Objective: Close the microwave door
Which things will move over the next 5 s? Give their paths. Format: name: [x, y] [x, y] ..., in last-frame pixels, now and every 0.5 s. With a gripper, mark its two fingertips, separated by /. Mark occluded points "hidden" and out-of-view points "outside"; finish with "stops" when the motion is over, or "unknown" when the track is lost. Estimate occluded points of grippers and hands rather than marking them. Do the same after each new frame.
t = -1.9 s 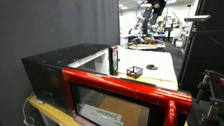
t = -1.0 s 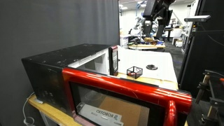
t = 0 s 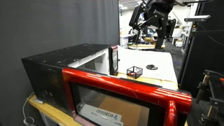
red microwave door: [124, 108] [124, 108] [124, 108] [124, 108] [123, 105] [117, 95] [110, 90] [103, 84] stops
gripper: [155, 49]/[135, 43] [172, 66]/[143, 62] [167, 64]/[133, 55] [177, 93]/[133, 82] [136, 97]/[122, 91] [140, 96]/[140, 96] [125, 80]/[125, 80] [129, 84]/[128, 84] [130, 73]/[130, 73] [128, 61]/[128, 61] [130, 67]/[130, 67]

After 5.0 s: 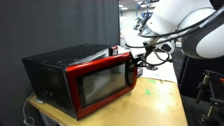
red microwave door: [101, 83] [100, 83] [95, 81] [96, 81] [101, 83] [105, 85] stops
gripper: [130, 67]/[130, 67] [122, 63]/[122, 62] [97, 52]/[97, 52] [97, 53]/[97, 53] [110, 56]/[110, 56] [116, 58]/[116, 57] [112, 46]/[112, 46] [114, 50]/[114, 50] [135, 47]/[135, 47] [156, 62]/[156, 61] [159, 63]/[159, 62]

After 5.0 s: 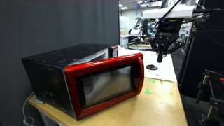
gripper: [159, 63]/[159, 62] [155, 64]/[155, 64] [158, 70]/[157, 70] [160, 72]/[153, 71] outside/[168, 111] [152, 85]/[134, 70] [146, 86]/[129, 72] [148, 83]/[132, 72] [148, 83]/[132, 72] [151, 85]/[133, 75] [153, 79]/[137, 74]

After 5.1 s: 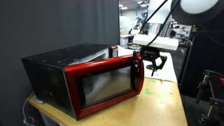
red microwave door: [106, 85] [103, 84] [101, 83] [98, 82] [96, 81] [95, 81] [95, 81] [95, 81] [94, 80] [92, 80] [91, 79]
gripper: [151, 75]/[138, 72] [140, 67]/[136, 66] [132, 60]/[132, 60] [119, 57]/[119, 57] [113, 59]/[113, 59] [116, 68]/[116, 68] [112, 80]/[112, 80] [111, 64]/[111, 64] [109, 57]/[109, 57] [107, 59]/[107, 58] [106, 58]/[105, 58]

